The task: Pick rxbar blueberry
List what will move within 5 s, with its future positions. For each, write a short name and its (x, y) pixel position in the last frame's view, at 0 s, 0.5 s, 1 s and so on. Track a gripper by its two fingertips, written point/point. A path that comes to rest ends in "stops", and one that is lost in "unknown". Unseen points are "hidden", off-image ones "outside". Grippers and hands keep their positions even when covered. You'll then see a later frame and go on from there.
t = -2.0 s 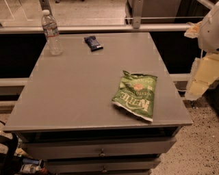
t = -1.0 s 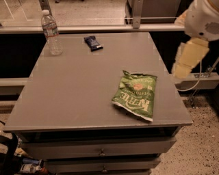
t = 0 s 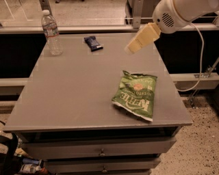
robot gripper: (127, 51)/(156, 16) (120, 44)/(152, 16) (117, 43)/(148, 16) (107, 40)/(134, 17) (98, 40)/(123, 21) (93, 43)/(116, 25) (86, 46)/(108, 29) (84, 49)/(106, 33) (83, 51)/(105, 35) stops

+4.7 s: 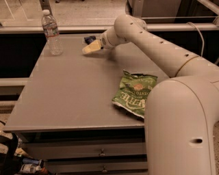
robot gripper: (83, 51)/(104, 36) (83, 51)/(104, 36) (83, 51)/(104, 36) (83, 51)/(104, 36) (83, 51)/(104, 36) (83, 51)/(104, 36) (83, 51)/(104, 36) (86, 50)/(102, 37) (91, 46)/(99, 38) (95, 43)/(97, 40) (95, 43)/(97, 40)

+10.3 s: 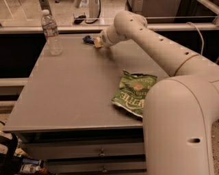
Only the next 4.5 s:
dark blue RXBAR snack bar: (92, 41) (92, 41) (92, 41) (91, 39) (90, 36) (90, 29) (90, 24) (92, 16) (90, 8) (89, 3)
robot gripper: (95, 43)/(97, 40) (95, 43)/(97, 40) (95, 43)/(97, 40) (93, 39)/(96, 36) (92, 36)/(94, 33) (92, 29)/(94, 26) (93, 24)/(95, 21) (95, 15)/(98, 12) (95, 8)/(98, 5) (95, 4)/(98, 0)

